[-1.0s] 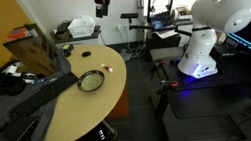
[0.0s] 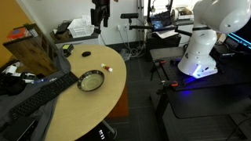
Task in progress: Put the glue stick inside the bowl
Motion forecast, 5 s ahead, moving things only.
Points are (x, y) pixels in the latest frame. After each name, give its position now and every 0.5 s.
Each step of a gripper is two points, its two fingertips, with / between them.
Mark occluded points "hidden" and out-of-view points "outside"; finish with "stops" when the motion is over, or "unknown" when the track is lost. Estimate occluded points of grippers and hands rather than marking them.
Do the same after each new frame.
red and white glue stick: (107, 68) (107, 68) (107, 68) (107, 68) (107, 68) (107, 68) (106, 67) (105, 68) (105, 67) (105, 68) (100, 64)
gripper: (105, 27)/(98, 33) (111, 51)/(103, 58) (107, 56)/(100, 63) (111, 57)/(103, 63) (110, 61)/(103, 67) (107, 65)/(103, 69) (103, 63)/(102, 63) (104, 62)/(102, 64) (106, 63)/(99, 68) (106, 66)/(101, 69) (101, 63)/(98, 64)

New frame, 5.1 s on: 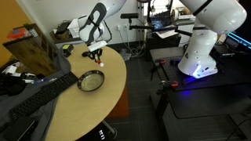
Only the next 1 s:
red and white glue stick: (99, 62) (99, 68) (97, 77)
gripper: (99, 60)/(96, 62) (98, 66)/(95, 67) (95, 74)/(92, 76)

